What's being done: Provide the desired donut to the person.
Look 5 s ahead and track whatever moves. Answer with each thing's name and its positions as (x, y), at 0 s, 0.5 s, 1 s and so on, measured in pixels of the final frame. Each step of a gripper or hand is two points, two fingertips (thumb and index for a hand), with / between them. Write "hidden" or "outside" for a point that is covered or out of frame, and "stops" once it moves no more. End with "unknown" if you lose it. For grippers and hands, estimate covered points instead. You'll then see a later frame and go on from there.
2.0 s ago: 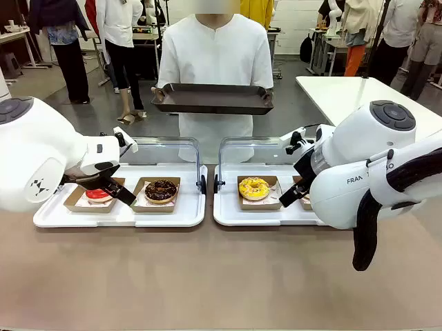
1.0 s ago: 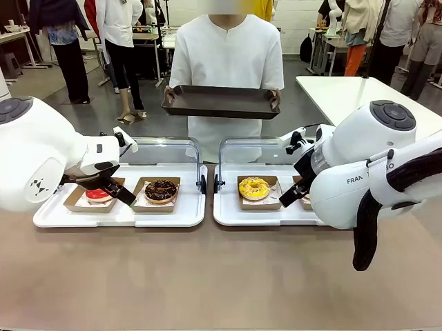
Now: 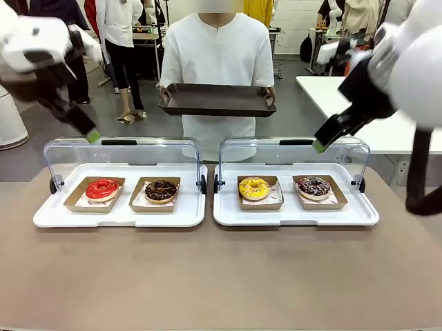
hand on the left: (166, 90)/(166, 101) (166, 90)/(166, 100) (164, 90)/(165, 101) (166, 90)/(166, 101) (165, 90)/(166, 101) (165, 90)/(165, 100) (164, 90)/(165, 100) (166, 87)/(166, 99) (161, 79)/(158, 91) (148, 55)/(140, 69) (160, 82)/(152, 98)
robot's left gripper: (96, 141)/(71, 123) (92, 115)/(65, 97) (91, 116)/(65, 98) (57, 94)/(54, 86) outside/(18, 73) outside/(7, 94) outside/(6, 104) outside/(2, 115) stops
robot's right gripper: (346, 134)/(316, 149) (360, 110)/(326, 126) (360, 110)/(328, 125) (393, 92)/(382, 100) (421, 103)/(428, 117) (429, 113)/(436, 126) (423, 119)/(428, 133) stops

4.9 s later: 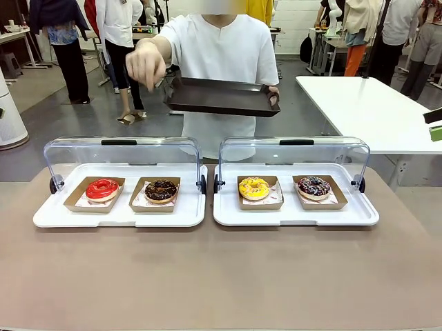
hand on the left: (160, 77)/(151, 92) (162, 103)/(156, 122) (160, 112)/(157, 134) (161, 111)/(159, 134) (165, 112)/(163, 135) (166, 113)/(163, 136) (167, 114)/(164, 137) (166, 114)/(163, 137) (164, 114)/(162, 137) (162, 101)/(160, 120) (160, 94)/(157, 101)
robot's left gripper: outside/(2, 115) outside/(2, 115) outside/(2, 115) outside/(3, 115) (38, 141)/(67, 121) (97, 181)/(118, 163) (119, 206)/(135, 181) (124, 214)/(139, 190) (124, 214)/(140, 190) (126, 215)/(141, 191) (129, 217)/(141, 195)

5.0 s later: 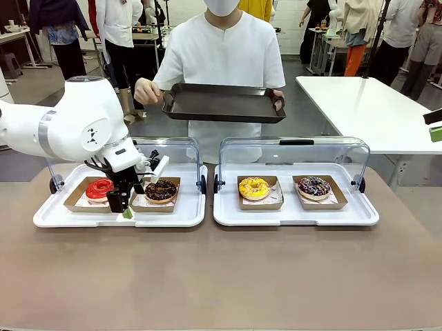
chocolate donut in cardboard box: (156, 194) (156, 194) (156, 194) (156, 194) (156, 194) (156, 194) (157, 194) (154, 188) (145, 157) (142, 131) (145, 121)
hand on the left: (160, 94)/(157, 101) (169, 89)/(168, 104) (173, 91)/(168, 105) (174, 93)/(169, 107) (173, 94)/(169, 108) (173, 94)/(168, 108) (173, 93)/(168, 107) (172, 93)/(168, 106) stops
robot's left gripper: (129, 217)/(141, 195) (129, 219)/(141, 197) (128, 220)/(140, 198) (128, 220)/(139, 200) (135, 212)/(136, 211) (134, 213)/(137, 207) (135, 210)/(136, 210) (134, 207)/(135, 207) (117, 162)/(117, 162) (113, 126)/(113, 126) (113, 126)/(113, 126)

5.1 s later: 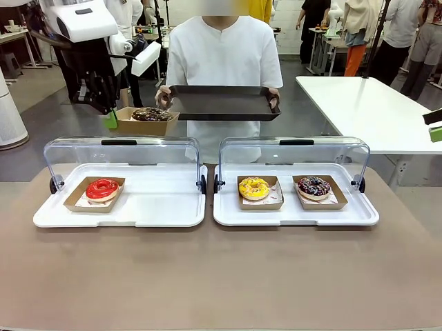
chocolate donut in cardboard box: (146, 121) (146, 122) (146, 122) (154, 114) (180, 99) (178, 108) (180, 108) (180, 112) stops
black serving tray with handles: (218, 103) (215, 108) (211, 121) stops
hand on the left: (170, 92)/(164, 104) (163, 94)/(156, 106) (152, 104)/(144, 119) (148, 105)/(141, 121) stops
hand on the right: (269, 90)/(273, 105) (271, 94)/(274, 111) (272, 103)/(276, 121) (273, 104)/(277, 123) (273, 105)/(276, 124) (271, 103)/(276, 123) stops
robot's left gripper: (113, 126)/(114, 126) (113, 126)/(114, 126) (113, 126)/(114, 126) (122, 119)/(122, 119) (153, 101)/(153, 101) (154, 109)/(154, 109) (156, 112)/(157, 112) (153, 121)/(160, 108) (150, 118)/(159, 101) (150, 116)/(159, 100) (146, 115)/(157, 99)

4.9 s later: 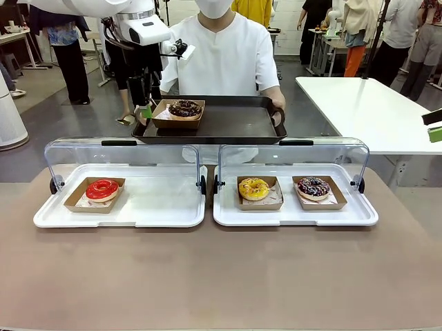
chocolate donut in cardboard box: (180, 114) (176, 112) (176, 111) (179, 107) (187, 103) (190, 105) (193, 107) (194, 108) stops
black serving tray with handles: (209, 120) (207, 118) (207, 117) (210, 112) (214, 108) (216, 109) (218, 111) (220, 112) (222, 112) stops
hand on the left: (147, 105)/(142, 121) (148, 103)/(140, 120) (148, 102)/(140, 118) (152, 97)/(146, 112) (162, 95)/(156, 109) (167, 97)/(161, 110) (170, 99)/(165, 112) (167, 99)/(161, 110) (157, 93)/(148, 101) (131, 62)/(116, 70) (92, 100)/(83, 115)
hand on the right: (274, 103)/(277, 120) (270, 101)/(274, 119) (269, 100)/(273, 117) (268, 96)/(271, 113) (268, 92)/(271, 108) (267, 94)/(271, 110) (267, 96)/(271, 111) stops
robot's left gripper: (148, 116)/(158, 100) (114, 110)/(130, 91) (74, 131)/(92, 107) (75, 131)/(94, 107) (65, 129)/(81, 106) outside outside outside outside outside outside

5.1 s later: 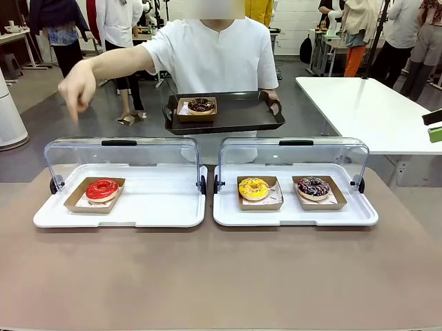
chocolate donut in cardboard box: (197, 109) (190, 104) (185, 104) (182, 104) (184, 105) (187, 105) stops
black serving tray with handles: (224, 112) (218, 109) (213, 108) (210, 109) (211, 109) (214, 110) stops
hand on the left: (84, 108)/(76, 124) (86, 120)/(82, 142) (82, 119)/(77, 141) (83, 118)/(77, 141) (85, 118)/(80, 140) (87, 117)/(83, 139) (89, 116)/(85, 138) (89, 115)/(85, 137) stops
hand on the right: (269, 96)/(274, 111) (267, 93)/(271, 108) (263, 91)/(268, 106) (260, 92)/(265, 108) (262, 93)/(266, 109) (266, 94)/(269, 110) stops
robot's left gripper: outside outside outside outside/(8, 151) (42, 203)/(64, 177) (58, 220)/(79, 196) (61, 221)/(81, 199) (61, 220)/(82, 198) (61, 220)/(82, 198) (62, 217)/(79, 196) (63, 216)/(80, 196)

